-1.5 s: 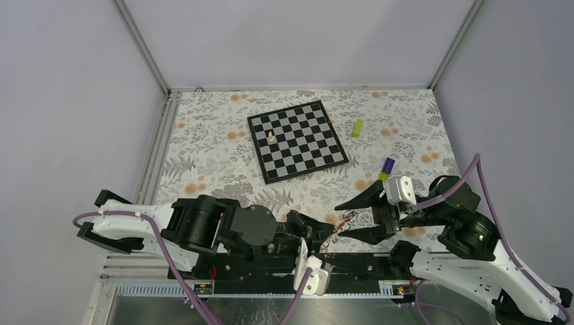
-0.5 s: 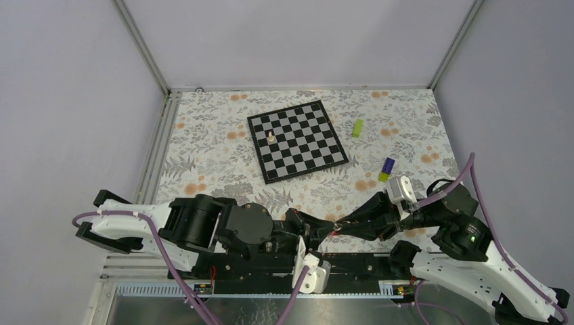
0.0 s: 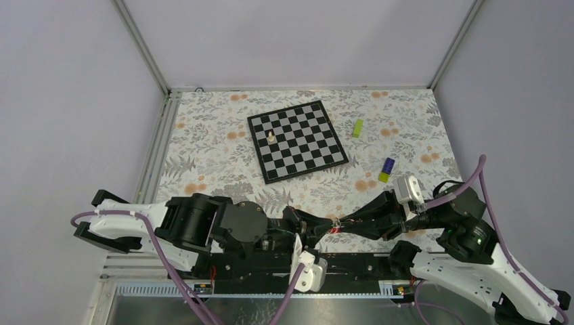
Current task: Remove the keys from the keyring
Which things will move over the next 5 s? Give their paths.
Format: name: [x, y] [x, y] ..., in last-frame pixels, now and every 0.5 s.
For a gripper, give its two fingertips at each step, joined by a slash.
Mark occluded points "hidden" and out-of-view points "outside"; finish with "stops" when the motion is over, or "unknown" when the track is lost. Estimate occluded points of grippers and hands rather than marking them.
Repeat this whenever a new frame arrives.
red-handled metal keyring: [338, 227] [339, 229] [339, 231] [338, 234] [336, 236] [337, 241] [337, 245] [338, 246] [334, 244] [334, 241] [342, 239]
robot's right gripper: [337, 227]/[336, 220] [345, 223]/[345, 216] [345, 226]/[343, 210] [345, 223]/[345, 204] [344, 203]/[347, 187] [337, 225]/[337, 206] [333, 229]/[331, 217] [330, 231]/[328, 220] [330, 234]/[328, 228] [332, 226]/[332, 226] [337, 221]/[337, 221]

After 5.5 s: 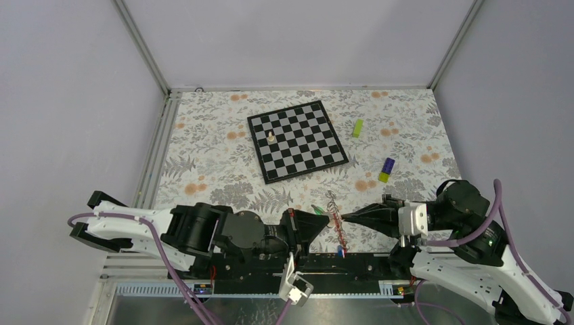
red-handled metal keyring: [336, 223] [338, 217] [337, 210] [339, 205] [339, 207] [338, 193] [335, 184] [332, 184] [332, 185] [337, 185] [332, 182]
key with green tag: [319, 211] [321, 207] [323, 204] [324, 198] [324, 190] [323, 182] [321, 176] stops
key with blue tag: [341, 250] [349, 247] [352, 242] [349, 238] [340, 240] [344, 227] [347, 217] [347, 218] [346, 218] [349, 218] [344, 214]
robot's left gripper: [329, 223]/[329, 223] [331, 220]/[331, 220] [333, 217]/[333, 217] [335, 212]/[335, 212] [333, 203]/[333, 203] [333, 194]/[333, 194] [332, 188]/[332, 188] [333, 184]/[333, 184] [334, 184]/[334, 184] [332, 182]/[332, 182] [332, 186]/[332, 186]
robot's right gripper: [340, 216]/[340, 216] [342, 211]/[342, 211] [343, 207]/[343, 207] [345, 203]/[345, 203] [344, 204]/[344, 204] [342, 189]/[342, 189] [341, 182]/[341, 182] [337, 182]/[337, 182] [340, 182]/[340, 182] [345, 180]/[345, 180] [340, 182]/[340, 182]

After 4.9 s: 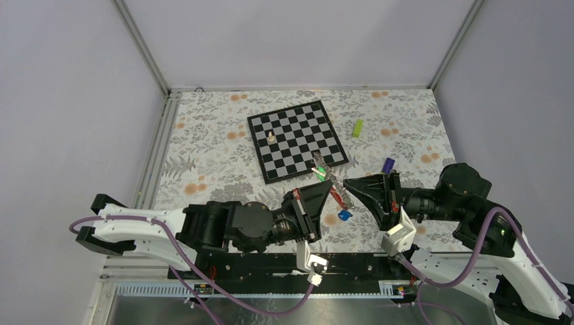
red-handled metal keyring: [333, 182] [331, 179] [331, 185] [333, 194] [339, 208] [320, 203] [312, 176] [325, 190] [334, 196] stops
key with green tag: [320, 173] [318, 173] [319, 181] [321, 191] [325, 203] [318, 192] [309, 172] [317, 181] [321, 187] [323, 190] [325, 193]
key with blue tag: [344, 215] [344, 213] [335, 217] [325, 222] [338, 236] [328, 245] hidden hidden [358, 180] hidden hidden
robot's left gripper: [332, 185]/[332, 185] [330, 186]/[330, 186] [335, 175]/[335, 175] [329, 185]/[329, 185] [327, 203]/[327, 203] [316, 170]/[316, 170] [317, 165]/[317, 165] [324, 172]/[324, 172] [326, 177]/[326, 177] [329, 180]/[329, 180] [331, 184]/[331, 184]
robot's right gripper: [341, 181]/[341, 181] [340, 179]/[340, 179] [342, 179]/[342, 179] [342, 180]/[342, 180] [343, 196]/[343, 196] [367, 166]/[383, 146] [344, 176]/[357, 163] [337, 184]/[348, 172] [348, 183]/[352, 177] [342, 195]/[344, 189] [337, 208]/[338, 201]

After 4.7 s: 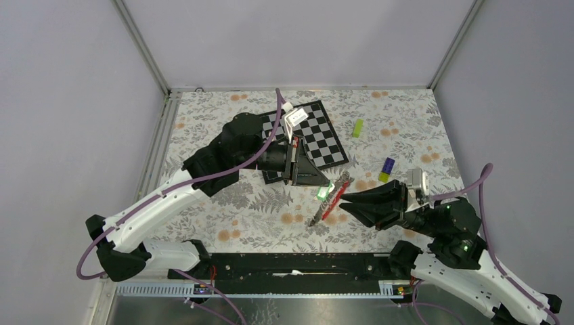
red-handled metal keyring: [331, 199] [332, 201] [333, 202] [338, 217] [337, 218] [337, 218] [339, 216] [340, 214] [343, 215] [346, 218] [348, 219]
key with green tag: [325, 191] [325, 194] [326, 196] [331, 209] stops
robot's left gripper: [330, 182]/[330, 182] [331, 185]/[331, 185] [332, 187]/[332, 187] [339, 203]/[339, 203] stops
robot's right gripper: [338, 202]/[339, 194] [339, 207]/[340, 200] [338, 204]/[340, 196] [342, 208]/[344, 198] [343, 212]/[344, 202] [341, 209]/[342, 200] [340, 203]/[341, 195] [342, 202]/[343, 196] [343, 199]/[343, 199] [349, 205]/[349, 205] [352, 207]/[352, 207]

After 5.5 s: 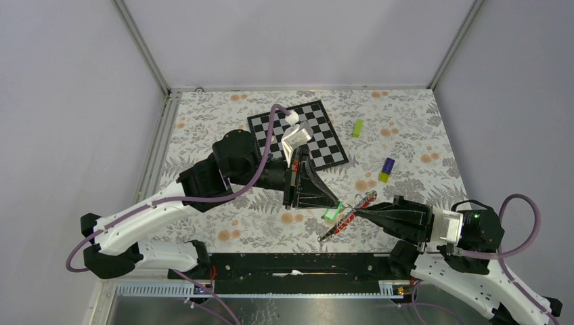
red-handled metal keyring: [349, 217] [349, 217] [349, 217] [349, 216] [347, 216] [347, 214] [348, 211] [348, 210] [345, 210] stops
robot's right gripper: [353, 210]/[353, 210] [352, 211]/[352, 211] [351, 212]/[351, 212] [349, 210]/[349, 210] [347, 207]/[347, 207] [348, 201]/[348, 201] [350, 203]/[350, 203] [349, 203]/[349, 203] [345, 205]/[345, 205] stops

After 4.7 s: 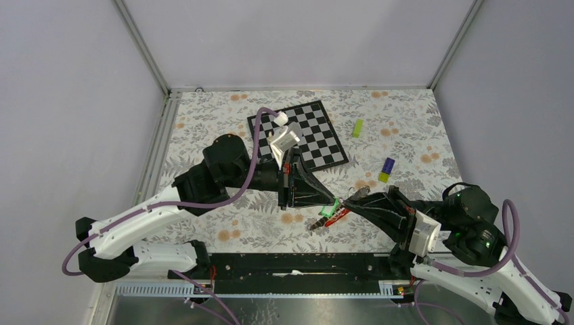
red-handled metal keyring: [339, 209] [343, 207] [347, 208] [346, 208] [342, 208] [341, 208] [340, 205] [339, 203] [338, 200] [336, 198] [331, 200]
key with green tag: [330, 208] [329, 206] [330, 204] [330, 204] [329, 205] [329, 205] [328, 203] [327, 199] [326, 196] stops
robot's left gripper: [336, 199]/[336, 199] [336, 197]/[336, 197] [336, 195]/[336, 195] [336, 196]/[336, 196] [336, 197]/[336, 197] [336, 197]/[336, 197] [334, 195]/[334, 195] [335, 190]/[335, 190] [334, 185]/[334, 185] stops
robot's right gripper: [342, 203]/[342, 203] [345, 200]/[345, 200] [349, 198]/[349, 198] [350, 200]/[350, 200] [345, 202]/[345, 202] [343, 199]/[343, 199] [341, 194]/[341, 194] [343, 187]/[343, 187] [341, 181]/[341, 181] [337, 184]/[337, 184] [334, 186]/[334, 186]

